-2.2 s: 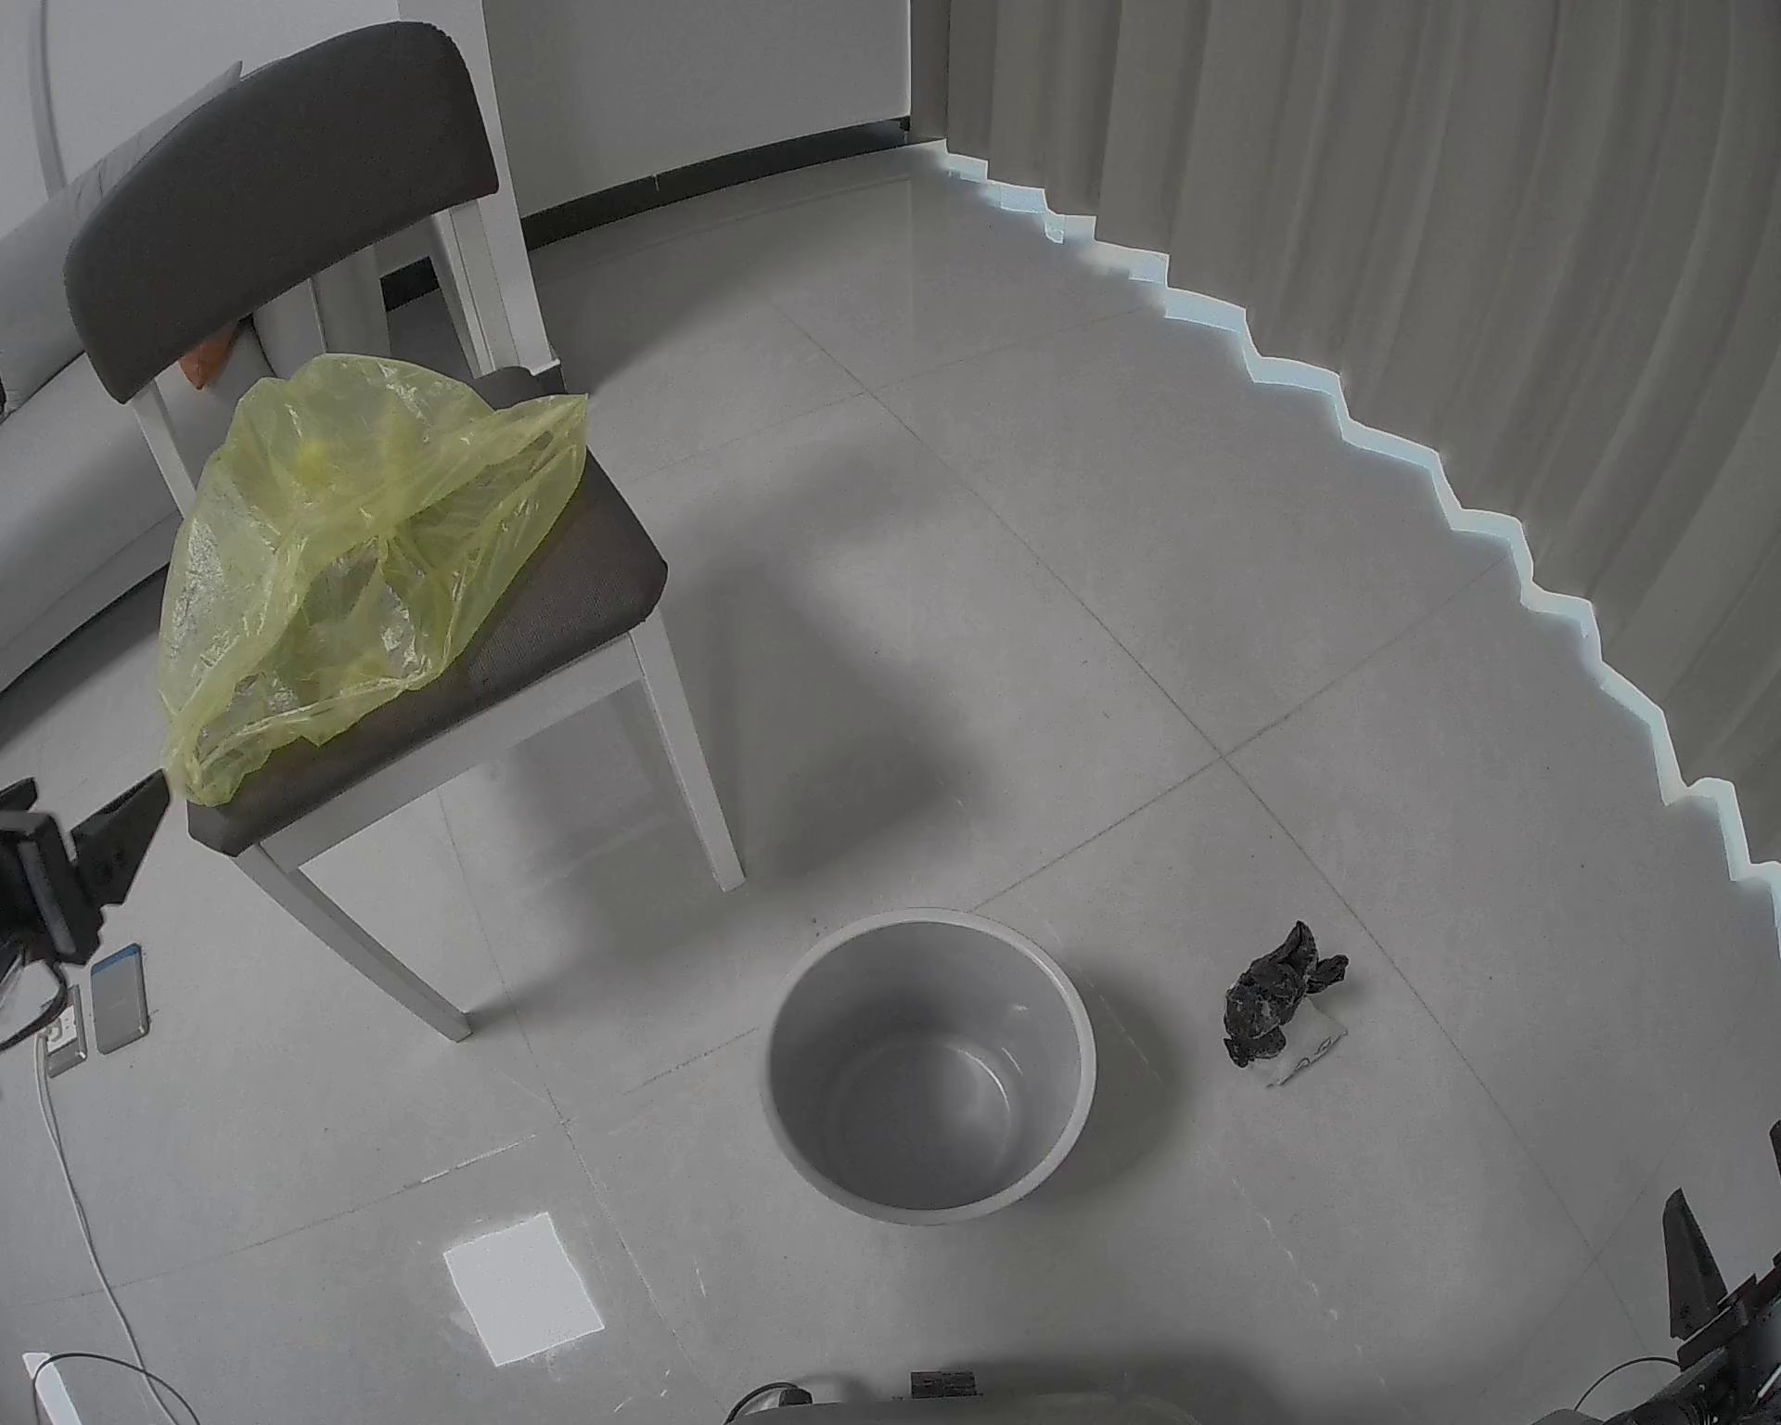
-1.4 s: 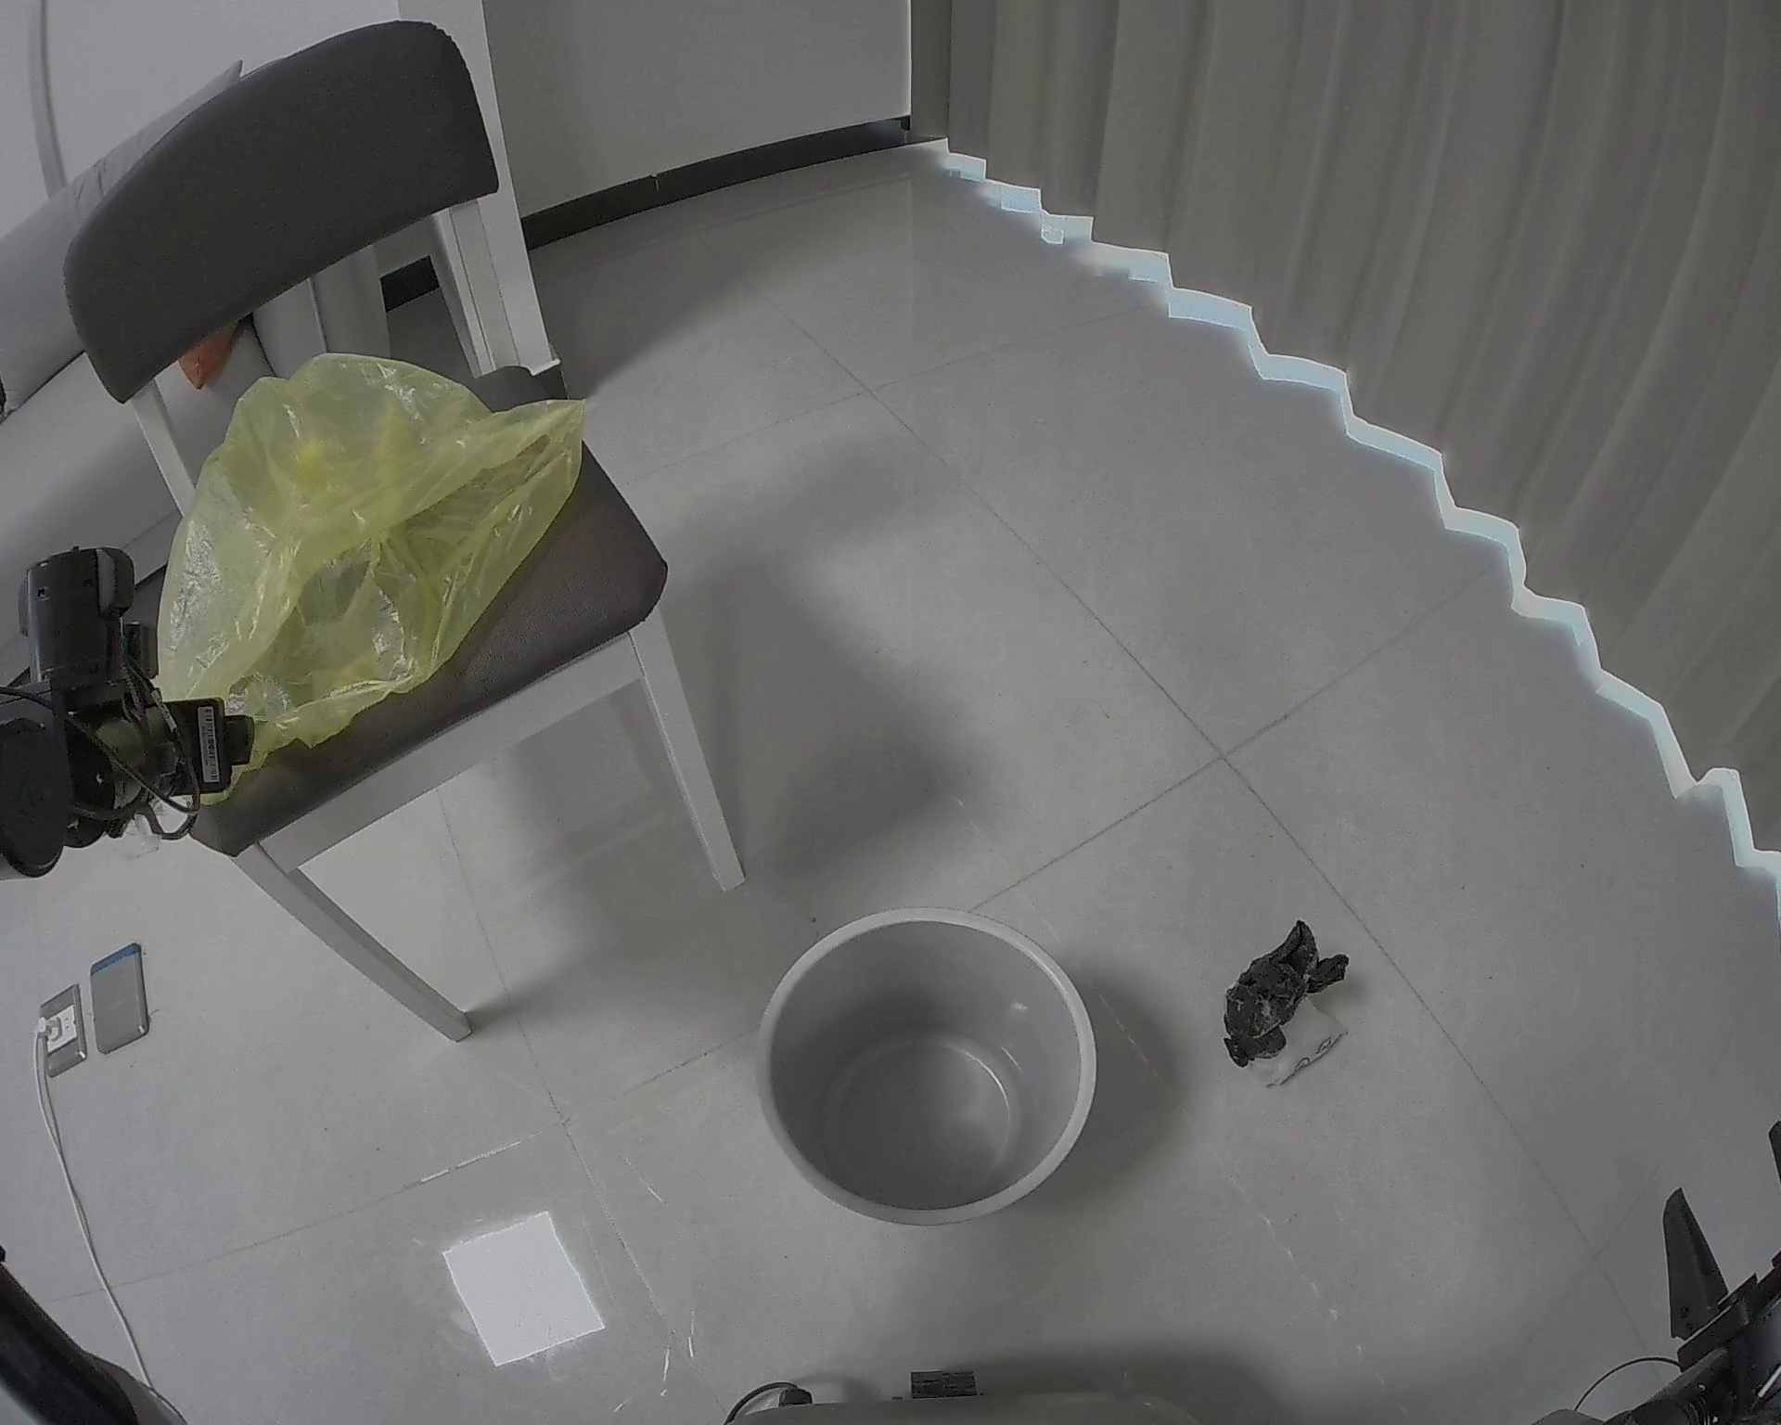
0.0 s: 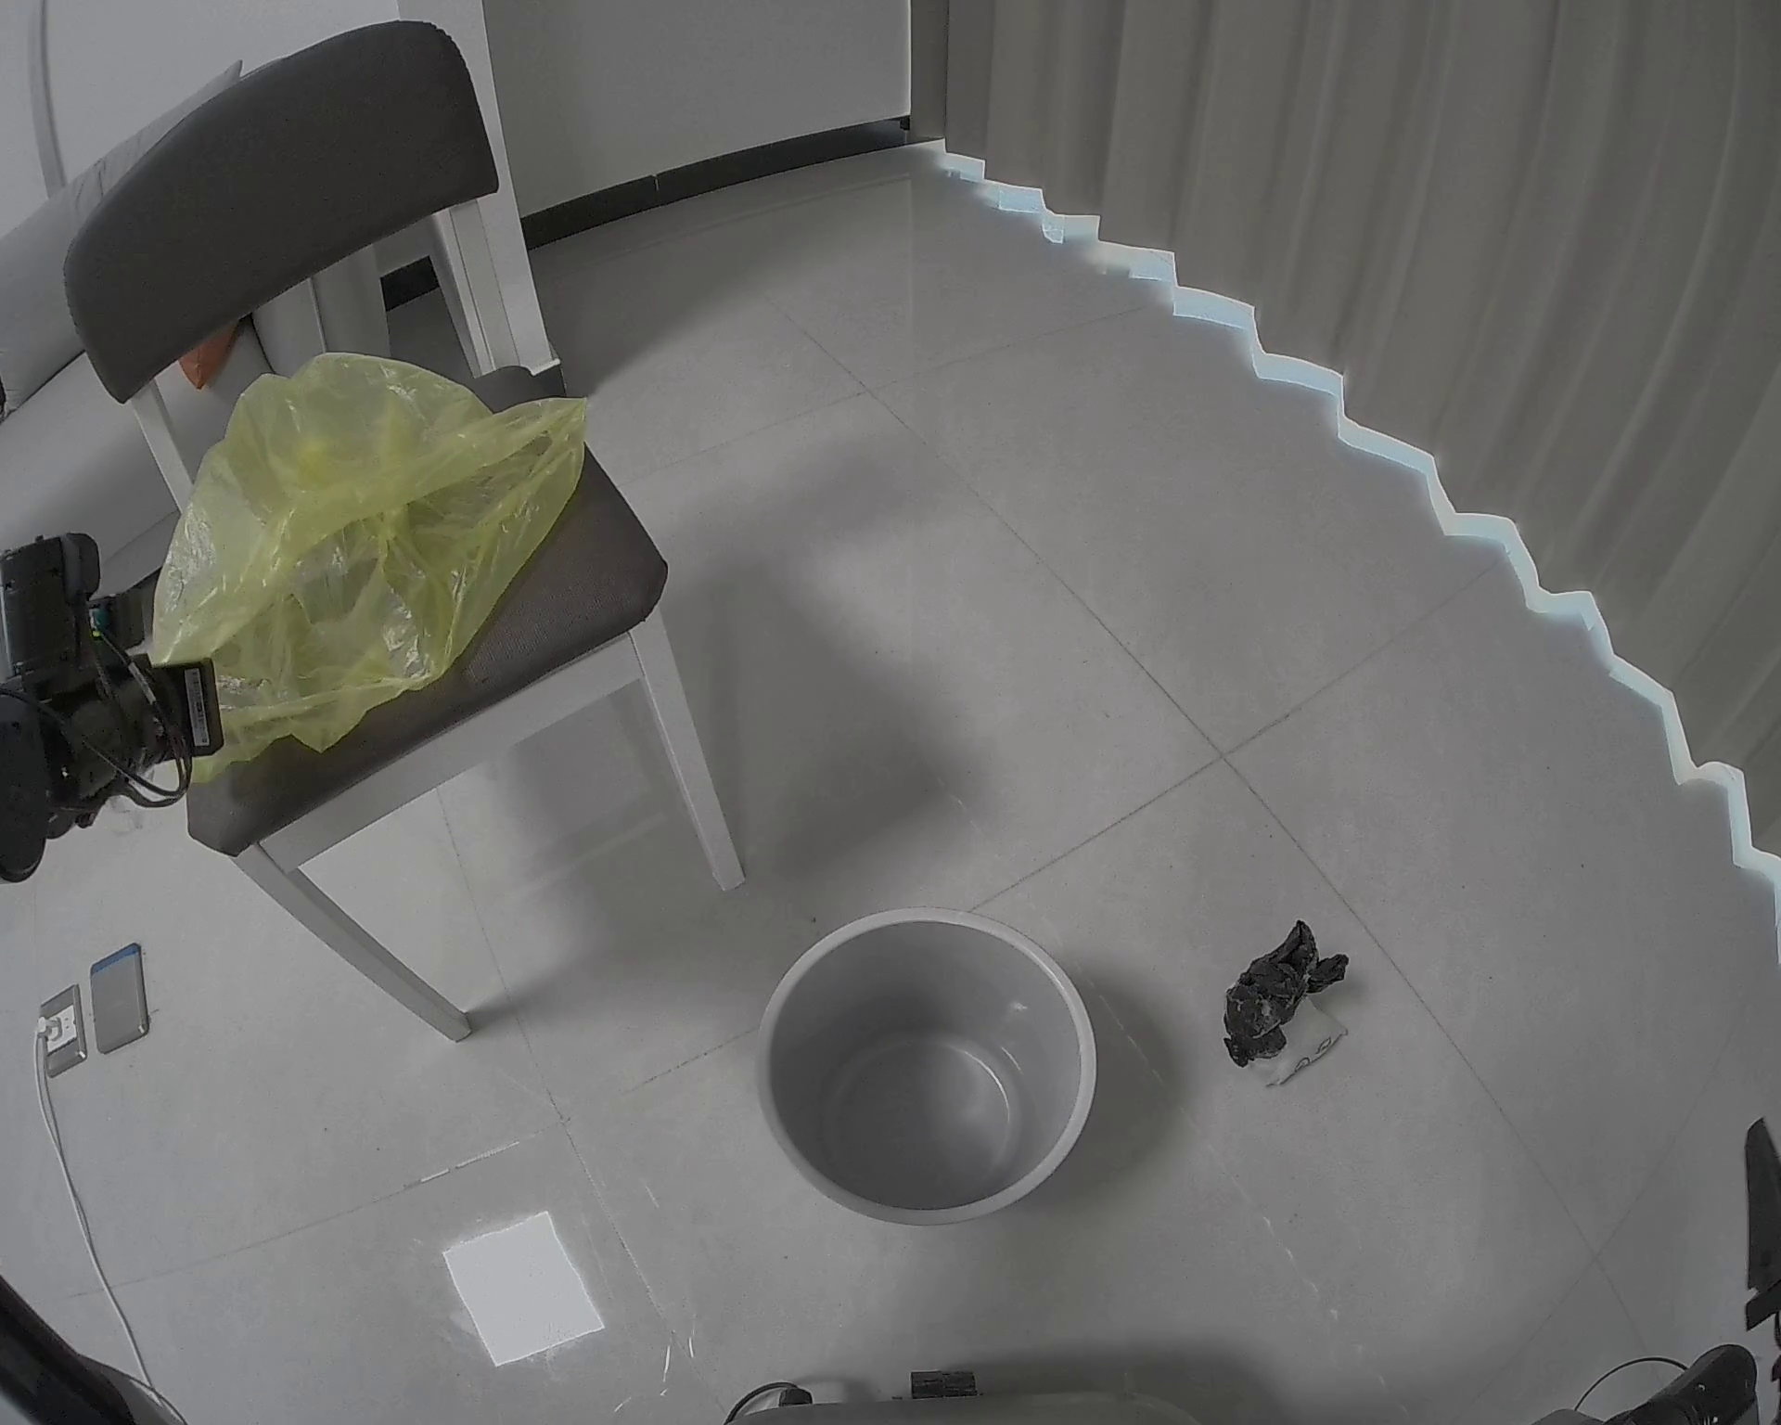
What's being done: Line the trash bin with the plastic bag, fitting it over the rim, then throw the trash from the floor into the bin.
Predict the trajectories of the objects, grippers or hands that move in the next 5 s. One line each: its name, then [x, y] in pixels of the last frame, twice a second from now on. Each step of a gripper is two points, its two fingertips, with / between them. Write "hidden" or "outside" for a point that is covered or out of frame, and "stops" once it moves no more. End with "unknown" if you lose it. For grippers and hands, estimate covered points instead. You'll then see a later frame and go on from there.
yellow plastic bag: [353, 554] [407, 389] [579, 553] [781, 800] [975, 775] [1072, 679] [1069, 661] [1041, 696] [1009, 765] [974, 857] [960, 943]
robot's left gripper: [195, 693]/[200, 693] [325, 290]/[332, 288] [432, 62]/[438, 62] [846, 491]/[860, 508] [1151, 506]/[1171, 528] [1256, 429]/[1282, 452] [1326, 400]/[1353, 422] [1198, 346]/[1219, 361] [789, 543]/[801, 546] [730, 745]/[741, 747] [736, 845]/[746, 848]
robot's right gripper: [1760, 1121]/outside outside [1743, 506]/outside [1607, 530]/[1675, 541] [1494, 577]/[1577, 583] [1363, 687]/[1458, 676] [1354, 725]/[1391, 717] [1355, 744]/[1359, 743] [1322, 751]/[1328, 751] [1214, 867]/[1220, 866] [1202, 951]/[1208, 949]

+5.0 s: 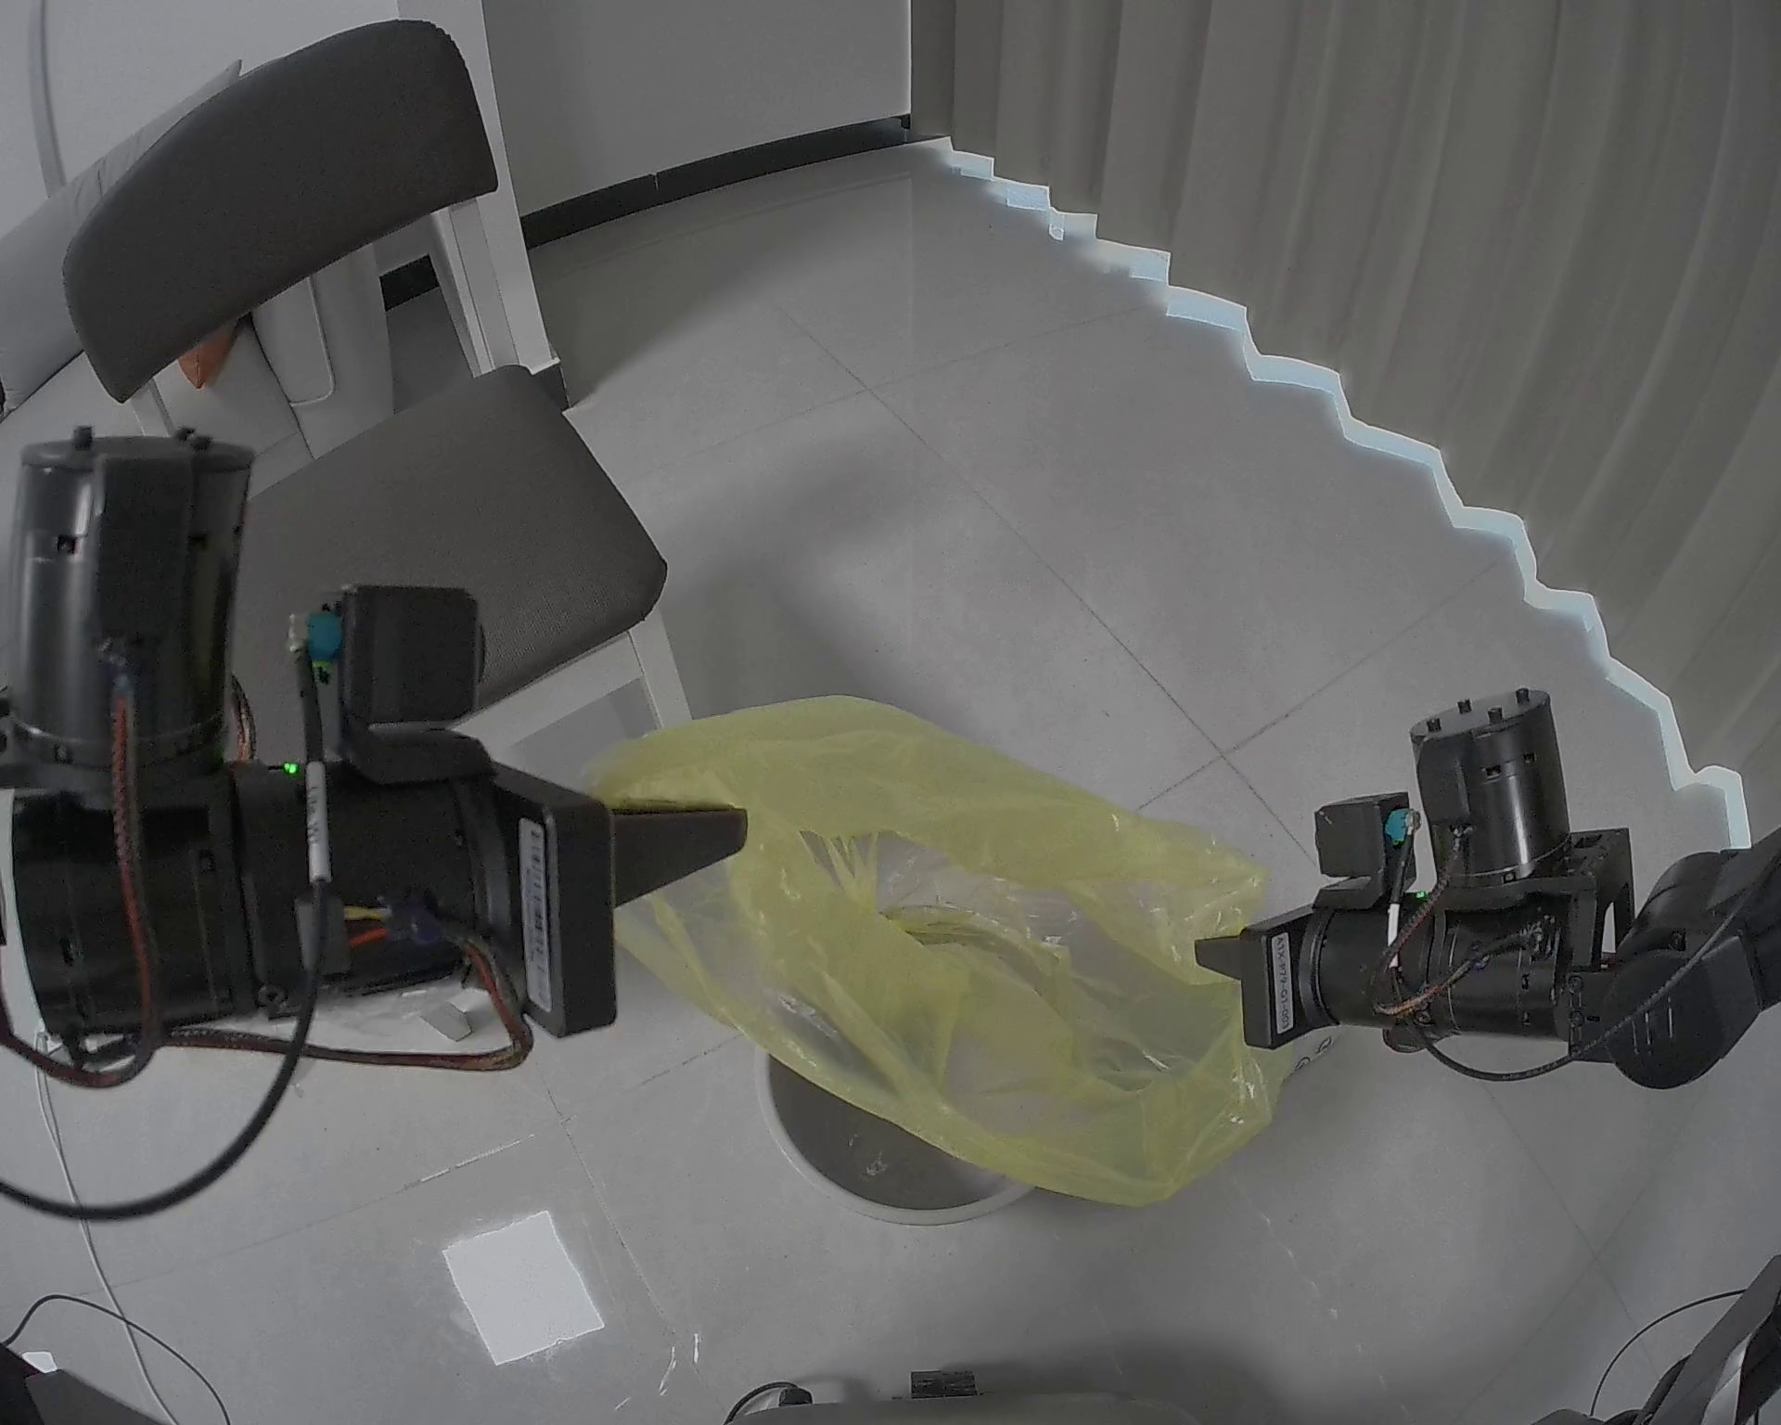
yellow plastic bag: [960, 943] [952, 1009] [976, 1013] [983, 980] [971, 1029] [953, 1028] [943, 1022] [939, 1014] [934, 1005] stops
robot's left gripper: [736, 845]/[746, 848] [716, 940]/[727, 947] [730, 819]/[739, 821] [794, 794]/[802, 795] [812, 977]/[819, 979] [775, 950]/[781, 951] [722, 907]/[728, 907] [714, 882]/[719, 883] [726, 839]/[731, 839] [756, 813]/[761, 813] [751, 814]/[756, 814]
robot's right gripper: [1202, 951]/[1208, 949] [1218, 1007]/[1224, 1004] [1210, 934]/[1216, 933] [1179, 913]/[1184, 913] [1121, 989]/[1126, 988] [1118, 957]/[1123, 956] [1139, 952]/[1143, 951] [1130, 923]/[1134, 922] [1115, 934]/[1215, 912] [1102, 942]/[1208, 901] [1023, 1077]/[1129, 1004]

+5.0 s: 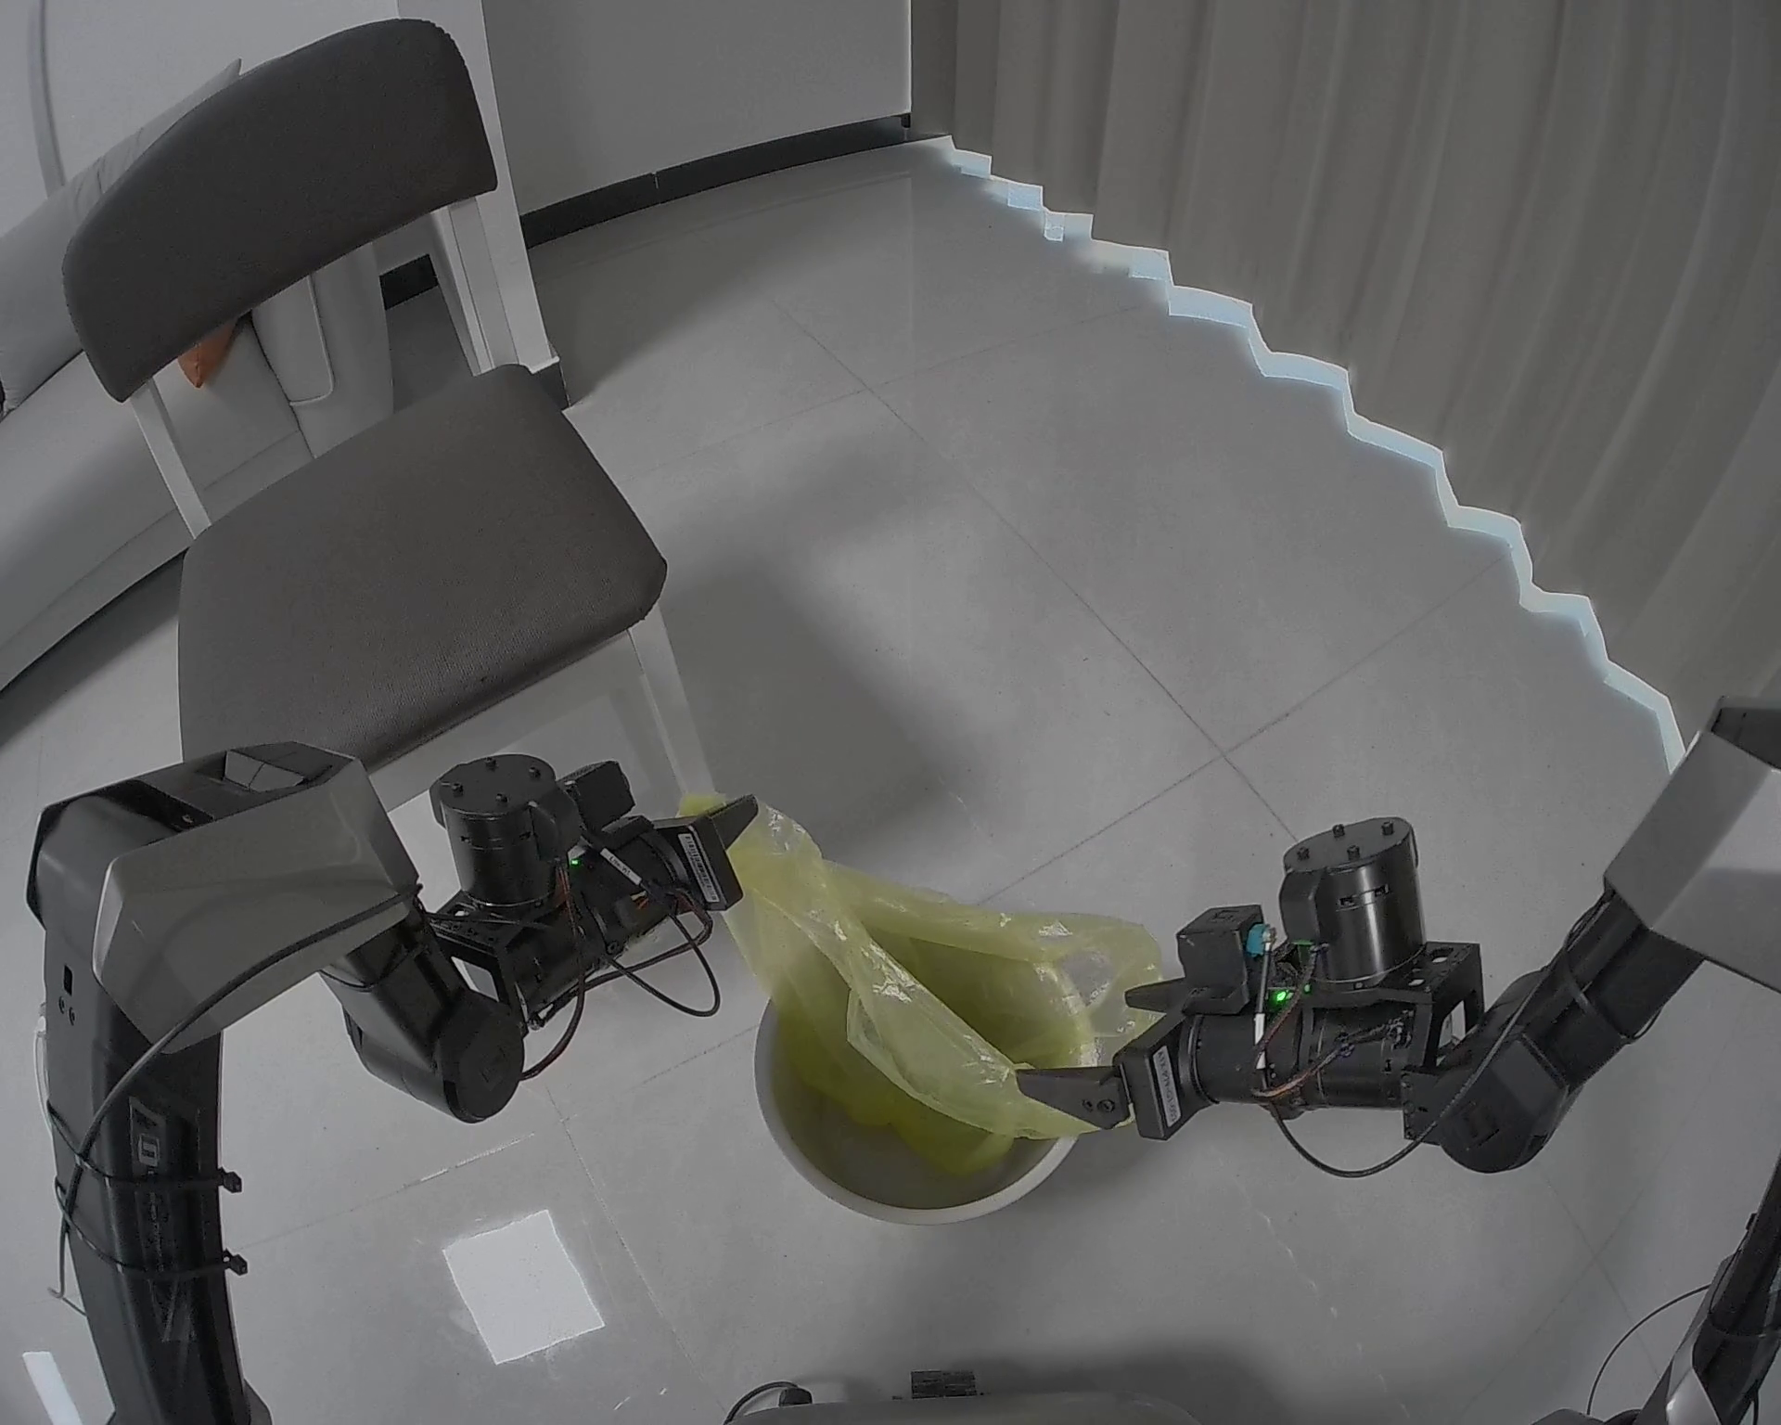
yellow plastic bag: [924, 999] [900, 1013] [900, 1025] [898, 1045] [894, 1067] [890, 1087] [890, 1094] [877, 1099] [886, 1099] stops
robot's left gripper: [751, 814]/[756, 814] [667, 874]/[768, 867] [603, 930]/[705, 933] [568, 926]/[666, 926] [573, 939]/[671, 943] [647, 989]/[755, 1028] [708, 1060]/[736, 1073] [661, 1105]/[666, 1107] [697, 1090]/[702, 1092] [639, 1113]/[744, 1149] [582, 1106]/[688, 1139]
robot's right gripper: [1023, 1077]/[1129, 1004] [967, 1154]/[1067, 1074] [952, 1177]/[1050, 1094] [994, 1196]/[1005, 1185] [955, 1318]/[959, 1313] [946, 1343]/[950, 1338] [946, 1346]/[950, 1341] [940, 1327]/[944, 1322] [973, 1292]/[977, 1287] [963, 1351]/[1052, 1246] [1004, 1198]/[1107, 1081]

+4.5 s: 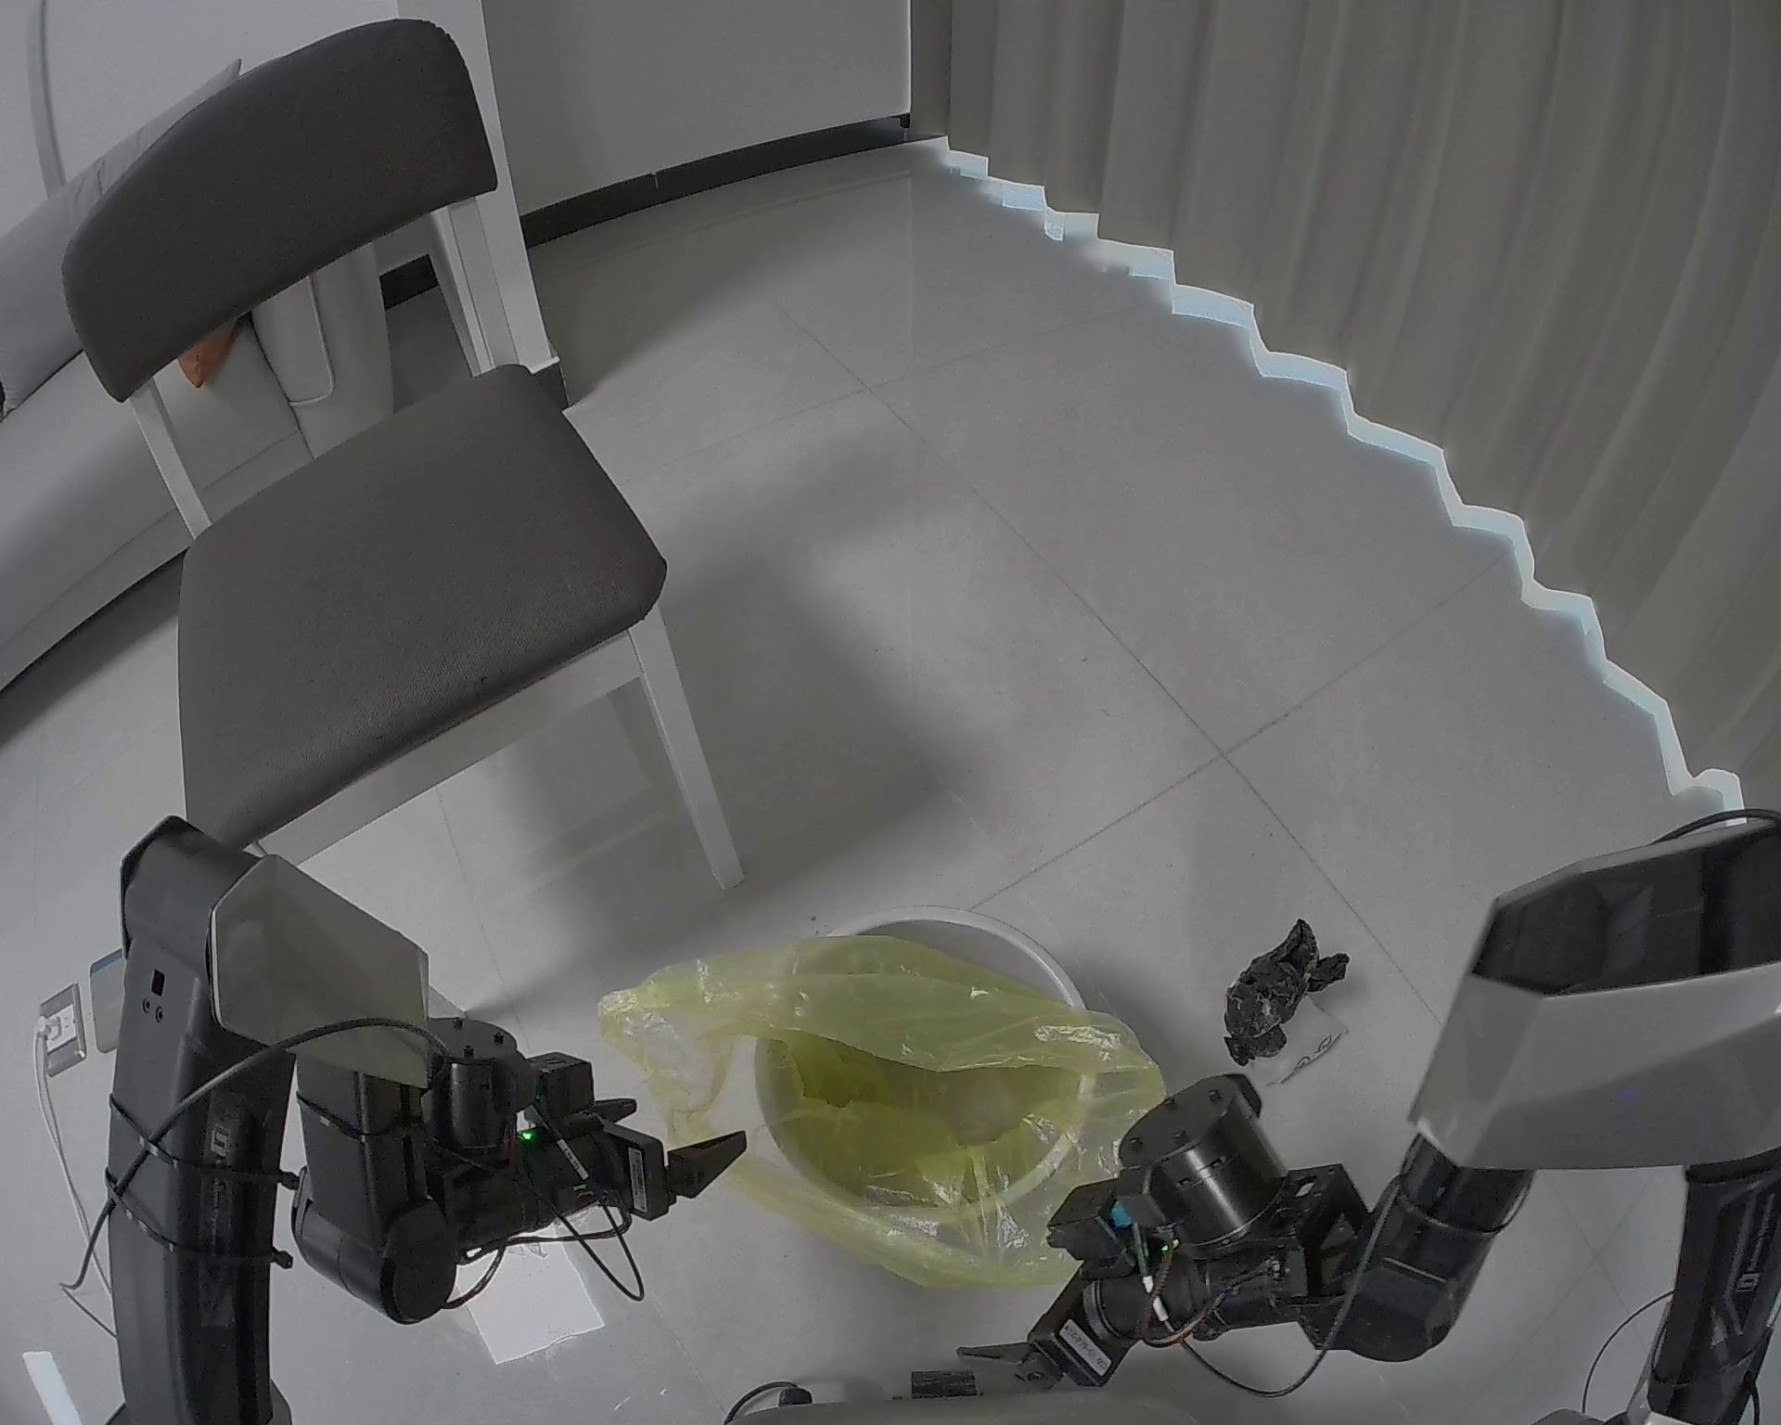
yellow plastic bag: [896, 1099] [896, 1100] [896, 1101] [898, 1099] [902, 1091] [935, 1072] [936, 1074] [938, 1077] [936, 1061] [933, 1045] [929, 1039]
robot's left gripper: [639, 1113]/[744, 1149] [582, 1106]/[688, 1139] [550, 1093]/[658, 1126] [517, 1065]/[625, 1092] [501, 1033]/[608, 1057] [540, 987]/[646, 1006] [598, 982]/[710, 1013] [680, 1011]/[796, 1063] [714, 1015]/[816, 1061] [752, 975]/[757, 977] [740, 954]/[745, 955]
robot's right gripper: [963, 1351]/[1052, 1246] [1004, 1198]/[1107, 1081] [1008, 1098]/[1077, 965] [1014, 1057]/[1069, 959] [1042, 947]/[1045, 941] [1049, 890]/[1053, 884] [1041, 889]/[1045, 883] [1044, 902]/[1049, 896] [1053, 904]/[1057, 898] [1065, 866]/[1069, 861] [1069, 876]/[1073, 872]

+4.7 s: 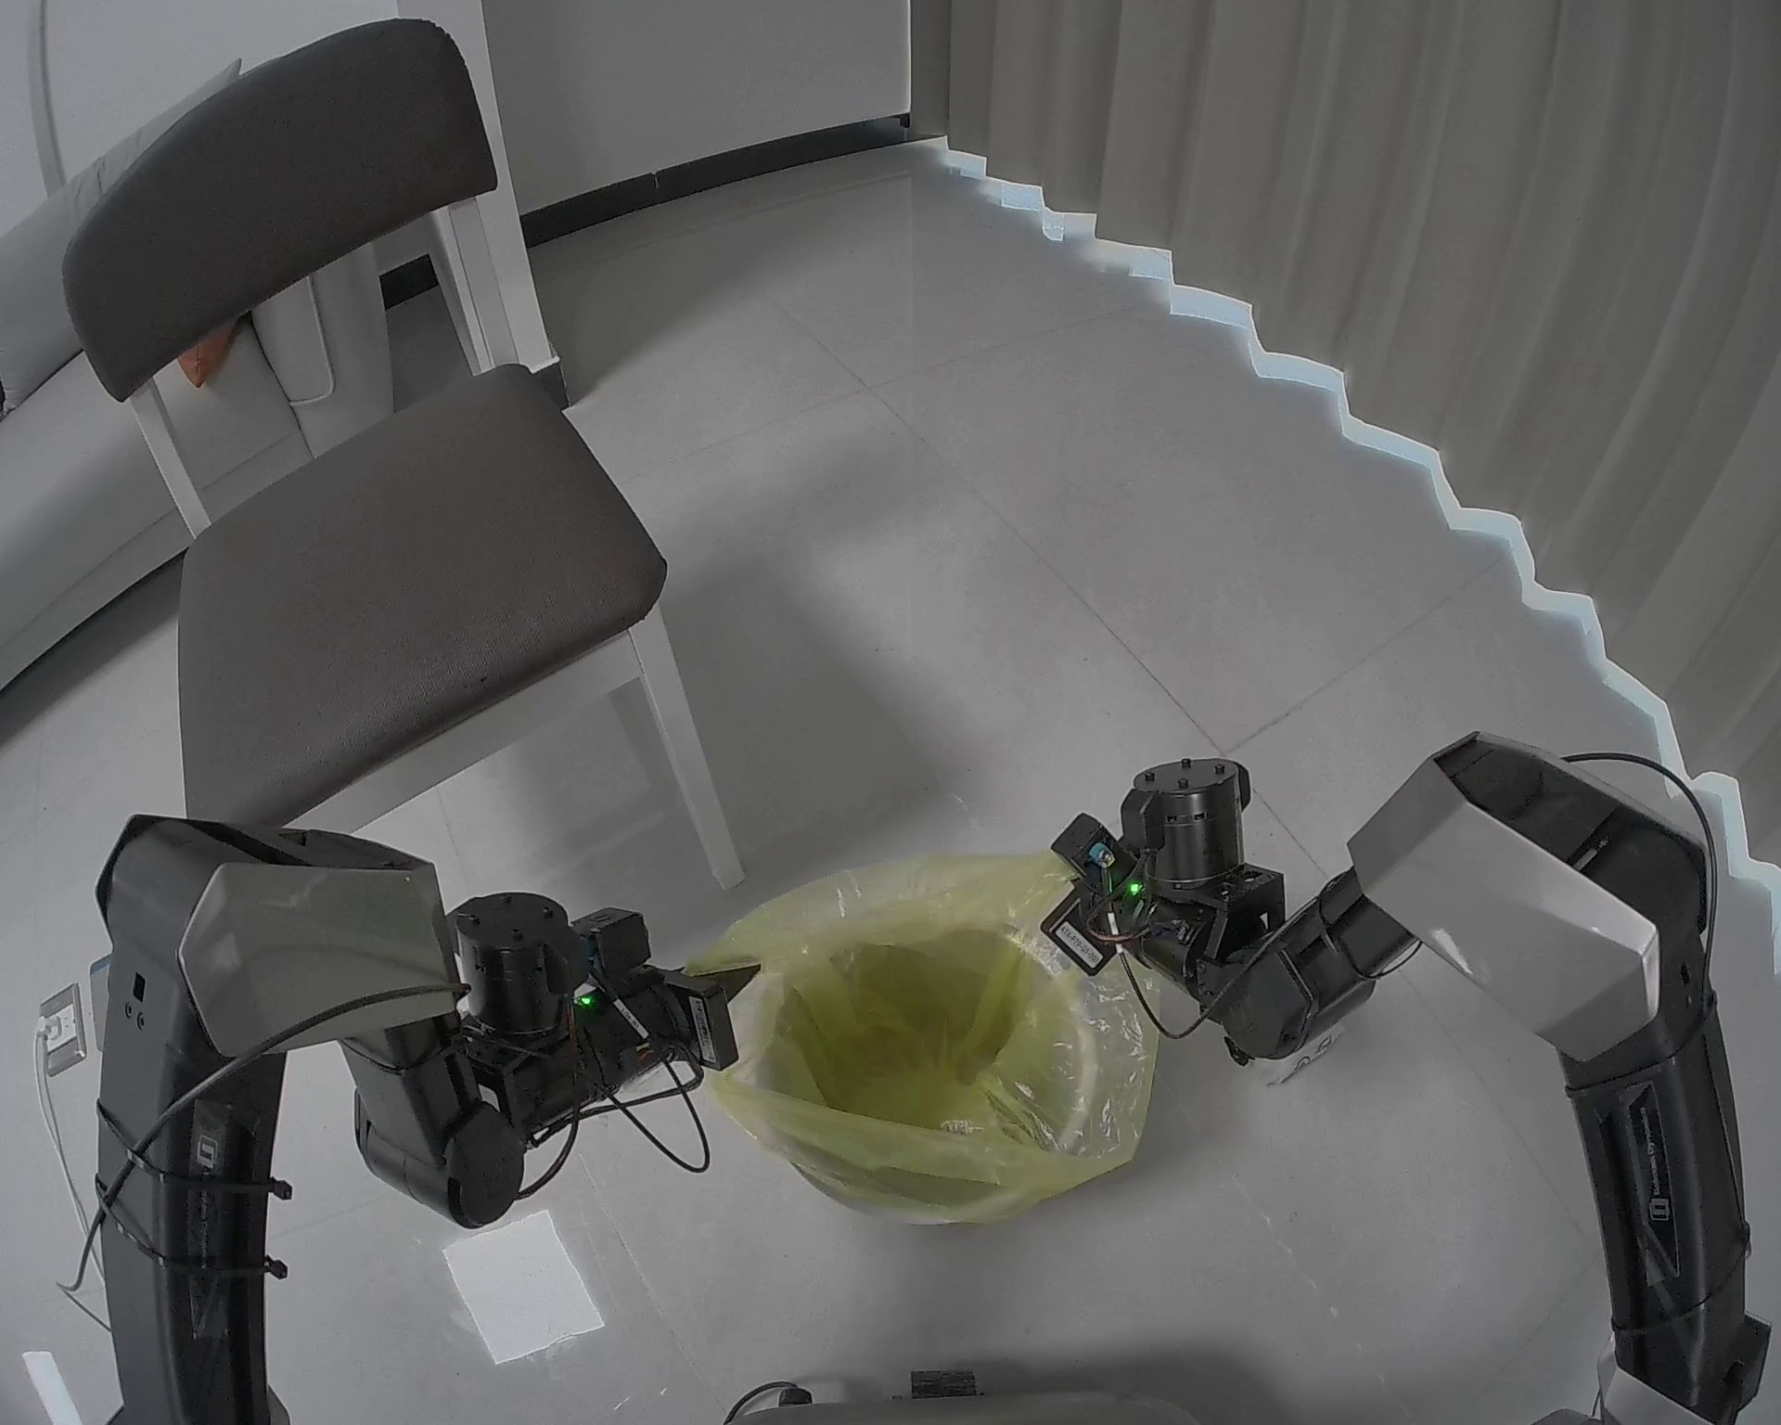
yellow plastic bag: [932, 1038] [927, 1040] [921, 1042] [917, 1049] [913, 1059] [915, 1056] [903, 1058] stops
robot's left gripper: [754, 968]/[759, 969] [727, 942]/[733, 942] [727, 924]/[732, 924] [721, 947]/[726, 947] [709, 974]/[714, 973] [663, 977]/[738, 975] [572, 1002]/[666, 1006] [570, 1012]/[664, 1017] [567, 1005]/[661, 1010] [577, 1003]/[672, 1011] [581, 1012]/[676, 1021]
robot's right gripper: [1067, 864]/[1072, 859] [1073, 873]/[1078, 869] [1082, 866]/[1086, 862] [1079, 909]/[1084, 905] [1057, 949]/[1140, 879] [1067, 924]/[1174, 833] [945, 994]/[1054, 893] [852, 1146]/[951, 1033] [841, 1181]/[939, 1062] [839, 1179]/[932, 1068] [848, 1197]/[853, 1192]

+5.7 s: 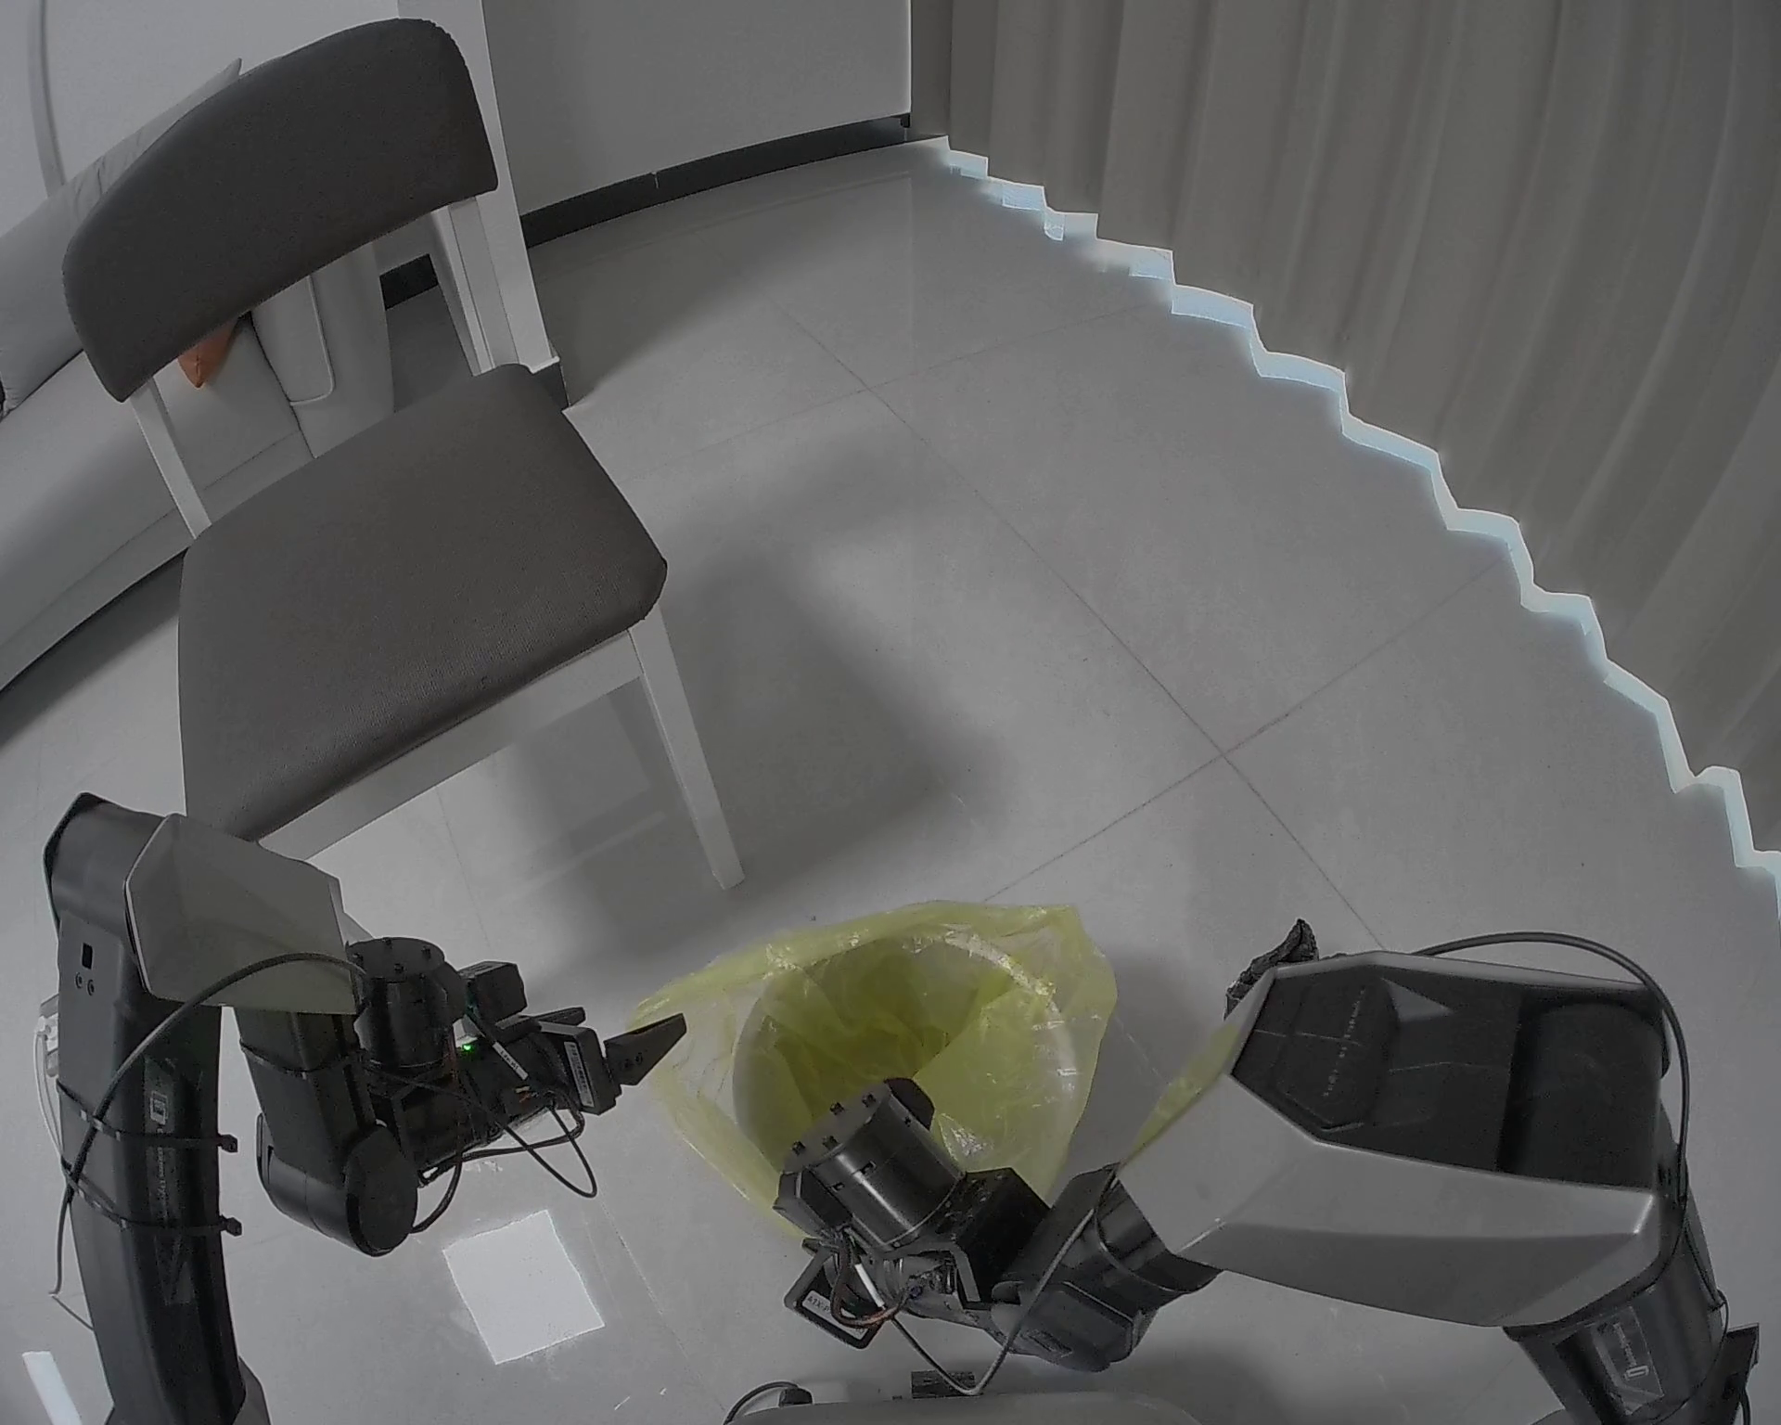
yellow plastic bag: [879, 1074] [892, 1053] [899, 1039] stops
gray round trash bin: [907, 1085] [918, 1059] [924, 1044] stops
robot's left gripper: [587, 1021]/[684, 1034] [615, 1023]/[712, 1038] [613, 1030]/[710, 1045] [610, 1028]/[707, 1044] [607, 1028]/[704, 1043] [615, 1027]/[713, 1044] [614, 1026]/[712, 1042] [607, 1026]/[705, 1041] [604, 1026]/[703, 1041] [601, 1008]/[703, 1027] [664, 937]/[774, 973]
robot's right gripper: [813, 1243]/[817, 1238] [816, 1243]/[833, 1222] [778, 1324]/[866, 1210] [790, 1271]/[902, 1153] [955, 1049]/[1079, 963] [997, 1006]/[1121, 946] [1026, 1004]/[1149, 946] [1031, 1011]/[1152, 959] [1082, 1008]/[1088, 1006] [1107, 1044]/[1113, 1041] [1102, 1060]/[1108, 1057]

